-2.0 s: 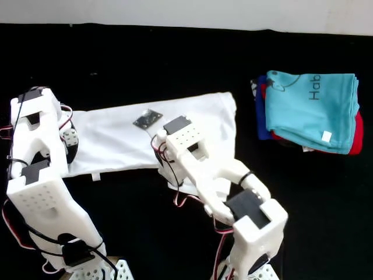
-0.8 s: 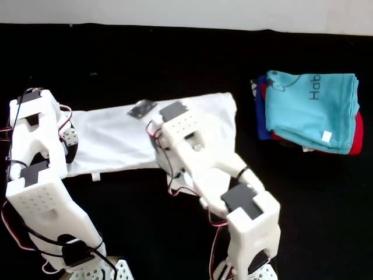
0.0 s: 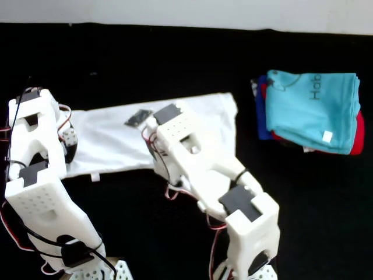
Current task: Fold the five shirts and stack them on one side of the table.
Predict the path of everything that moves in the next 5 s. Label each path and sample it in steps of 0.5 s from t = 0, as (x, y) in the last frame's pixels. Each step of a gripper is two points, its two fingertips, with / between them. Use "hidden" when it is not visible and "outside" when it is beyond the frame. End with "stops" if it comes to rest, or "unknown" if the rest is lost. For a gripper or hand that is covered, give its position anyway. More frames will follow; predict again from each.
white shirt: (153, 139) (153, 139) (153, 139) (153, 139) (152, 138) (150, 135) (147, 131) stops
left gripper: (64, 164)/(61, 164) (65, 164)/(61, 164) (65, 164)/(61, 164) (65, 164)/(61, 164) (65, 164)/(61, 164) (65, 164)/(61, 164) (65, 164)/(61, 164) (65, 164)/(61, 164) (65, 164)/(61, 164) (65, 164)/(61, 164) (56, 149)/(45, 148)
right gripper: (185, 173)/(180, 177) (192, 172)/(186, 177) (210, 170)/(200, 177) (204, 182)/(197, 188) (209, 174)/(205, 177) (210, 134)/(206, 136) (206, 108)/(201, 111) (213, 96)/(203, 101) (193, 114)/(187, 117) (187, 115)/(181, 118) (212, 89)/(203, 92)

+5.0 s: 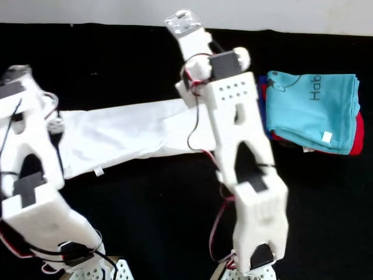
white shirt: (147, 132) (147, 132) (147, 132) (122, 135) (108, 135) (115, 131) (126, 128) (130, 126) (130, 124) stops
left gripper: (56, 149)/(45, 148) (76, 144)/(53, 150) (77, 144)/(54, 150) (51, 144)/(47, 145) (53, 131)/(48, 131) (96, 114)/(92, 114) (140, 111)/(136, 111) (156, 116)/(151, 115) (160, 124)/(153, 121) (163, 131)/(154, 127) (140, 122)/(133, 120)
right gripper: (212, 89)/(203, 92) (256, 139)/(249, 142) (279, 171)/(273, 173) (277, 179)/(272, 180) (269, 192)/(264, 193) (266, 197)/(261, 198) stops

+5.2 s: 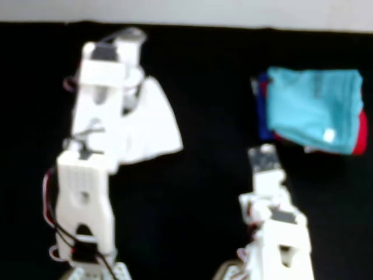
left gripper: (124, 114)/(119, 113) (139, 122)/(133, 120) (165, 128)/(159, 124) (168, 134)/(162, 130) (172, 140)/(165, 136) (162, 127)/(156, 124) (153, 110)/(147, 108) (154, 98)/(149, 98) (151, 95)/(146, 94) (145, 101)/(140, 100) (109, 116)/(104, 116)

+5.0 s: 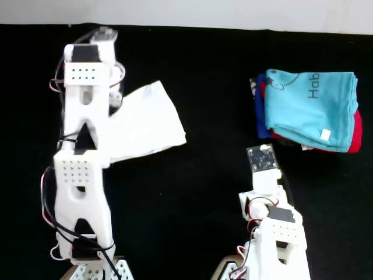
white shirt: (136, 124) (134, 124) (134, 124) (134, 124) (133, 125) (133, 125) (133, 125) (135, 125) (135, 125) (134, 125) (149, 115)
left gripper: (109, 116)/(104, 116) (108, 131)/(103, 129) (93, 139)/(87, 138) (85, 159)/(79, 159) (70, 171)/(65, 172) (66, 193)/(61, 195) stops
right gripper: (266, 197)/(261, 198) (266, 197)/(261, 198) (260, 174)/(254, 176) (228, 145)/(219, 150) (191, 120)/(178, 127) (188, 134)/(178, 140) (182, 110)/(172, 116) (194, 122)/(187, 125) (180, 118)/(174, 121) (166, 114)/(161, 117) (170, 101)/(165, 105)

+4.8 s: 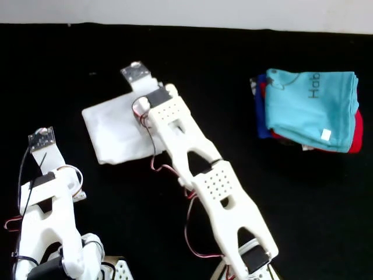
white shirt: (133, 124) (173, 101) (233, 83) (287, 93) (296, 90) (309, 97) (319, 104) (320, 105) stops
right gripper: (157, 111)/(153, 115) (188, 86)/(183, 89) (247, 69)/(243, 70) (317, 83)/(312, 83) (328, 78)/(323, 78) (345, 81)/(340, 80) (358, 85)/(353, 83) (355, 91)/(347, 89) (352, 93)/(341, 90) (344, 79)/(333, 76) (318, 86)/(310, 85)

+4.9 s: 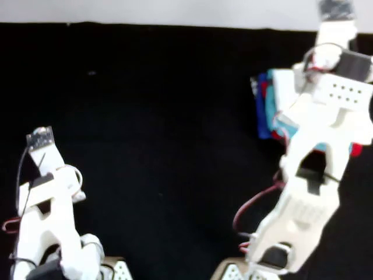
left gripper: (66, 193)/(61, 195) (66, 193)/(61, 195) (66, 193)/(61, 195) (64, 192)/(59, 194) (65, 196)/(61, 198) (73, 200)/(68, 202) (82, 200)/(77, 202) (92, 201)/(87, 202) (96, 201)/(90, 202) stops
right gripper: (325, 80)/(316, 78) (288, 112)/(282, 112) (294, 121)/(287, 121) (285, 154)/(279, 154) (271, 187)/(266, 187) (266, 198)/(261, 198) (265, 199)/(260, 199) stops

